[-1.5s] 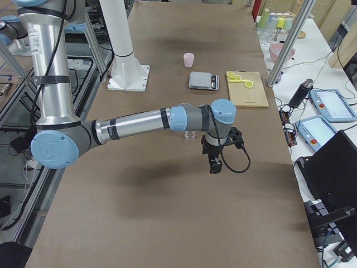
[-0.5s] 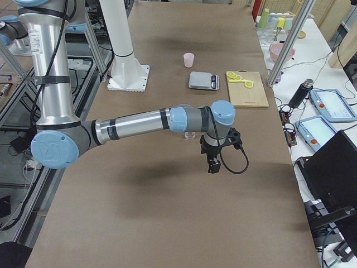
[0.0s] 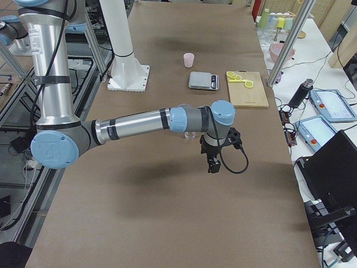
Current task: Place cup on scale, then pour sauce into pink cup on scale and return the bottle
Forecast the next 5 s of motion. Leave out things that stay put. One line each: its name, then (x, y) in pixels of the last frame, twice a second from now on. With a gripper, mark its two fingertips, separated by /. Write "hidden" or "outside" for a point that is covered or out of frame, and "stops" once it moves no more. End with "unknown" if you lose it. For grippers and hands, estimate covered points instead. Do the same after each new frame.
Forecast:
pink cup: (189, 60) (189, 60) (189, 60) (189, 60) (189, 60) (190, 61) (191, 63) (198, 68) (201, 71) (202, 72) (204, 72)
robot's left gripper: outside/(201, 3) (200, 17)/(199, 21) (192, 38)/(192, 42) (188, 49)/(188, 55) (186, 54)/(186, 58) (185, 57)/(185, 57) (189, 59)/(189, 60) (196, 65)/(196, 65) (199, 68)/(199, 68) (199, 69)/(199, 69) (201, 64)/(202, 68)
robot's right gripper: (203, 154)/(210, 171) (202, 152)/(209, 170) (201, 150)/(207, 168) (198, 147)/(205, 164) (198, 145)/(204, 162) (195, 135)/(202, 152) (182, 125)/(191, 141) (175, 126)/(186, 139) (174, 123)/(186, 135) stops

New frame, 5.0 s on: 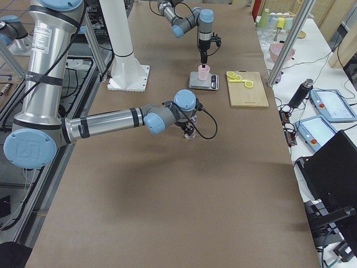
robot's left gripper: (201, 64)/(202, 68) (203, 43)/(205, 48) (210, 23)/(210, 29) (212, 18)/(213, 24) (214, 15)/(215, 22) stops
robot's right gripper: (173, 122)/(185, 133) (177, 128)/(191, 137) (180, 131)/(194, 140) (181, 133)/(194, 144) (182, 129)/(195, 138) (179, 125)/(192, 134) (181, 125)/(193, 134) (184, 127)/(195, 136) (183, 124)/(195, 133) (186, 123)/(197, 132) (187, 123)/(199, 132)

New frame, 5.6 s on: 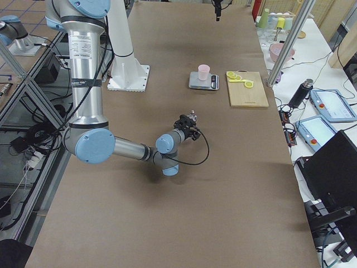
clear glass sauce bottle: (191, 128) (192, 126) (196, 118) (202, 106) (209, 95) (200, 90) (191, 86) (187, 83) (190, 82) (192, 80) (193, 80)
robot's left gripper: (215, 15)/(216, 22) (215, 15)/(216, 22) (217, 13)/(217, 21) (219, 8)/(218, 15) (222, 4)/(221, 11) (224, 4)/(222, 9) (223, 4)/(221, 9) stops
robot's right gripper: (187, 123)/(198, 130) (187, 122)/(198, 129) (193, 118)/(202, 124) (205, 109)/(213, 115) (207, 93)/(216, 98) (196, 88)/(204, 92) (186, 86)/(194, 89) (186, 84)/(193, 86) (188, 83)/(196, 85) (191, 82)/(198, 84) (193, 82)/(201, 83)

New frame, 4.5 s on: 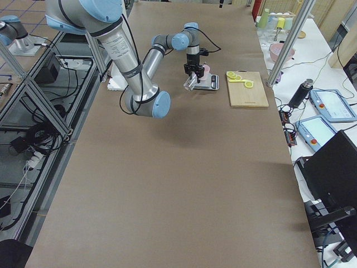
clear glass sauce bottle: (192, 80) (193, 80) (195, 79) (196, 79) (197, 77) (198, 75) stops
robot's right gripper: (191, 82)/(198, 84) (193, 82)/(201, 83) (195, 82)/(203, 82) (194, 83)/(203, 83) (194, 82)/(203, 82) (195, 80)/(204, 79) stops

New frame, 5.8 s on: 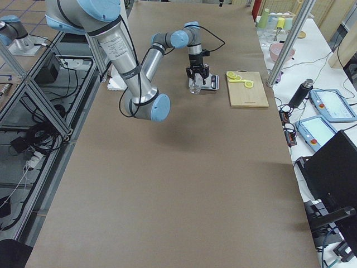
clear glass sauce bottle: (197, 83) (199, 97) (202, 110) (204, 121) (206, 132) (206, 138) (204, 143) (201, 147) (197, 152) (195, 154) (193, 155)
robot's right gripper: (195, 86)/(204, 86) (199, 96)/(208, 99) (199, 109)/(209, 113) (198, 116)/(208, 121) (204, 129)/(213, 136) (205, 133)/(214, 140) (203, 137)/(212, 145) (198, 144)/(206, 152) (196, 147)/(204, 155) (194, 148)/(203, 156) (194, 149)/(202, 157)

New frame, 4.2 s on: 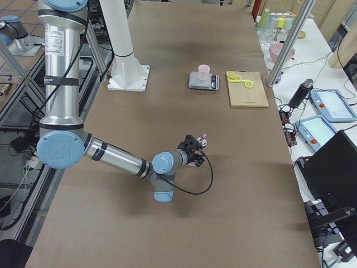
robot's left gripper: (222, 2)/(220, 7) (222, 2)/(220, 7) (222, 2)/(220, 7) (222, 2)/(220, 7) (222, 2)/(220, 7) (222, 2)/(220, 7) (221, 2)/(219, 7) (218, 2)/(217, 7) outside/(217, 2) outside outside
robot's right gripper: (195, 148)/(203, 156) (194, 149)/(202, 157) (192, 149)/(202, 159) (185, 149)/(197, 160) (173, 157)/(185, 169) (175, 178)/(184, 195) (191, 196)/(195, 217) (203, 200)/(207, 222) (218, 198)/(223, 219) (217, 196)/(225, 218) (206, 191)/(213, 213)

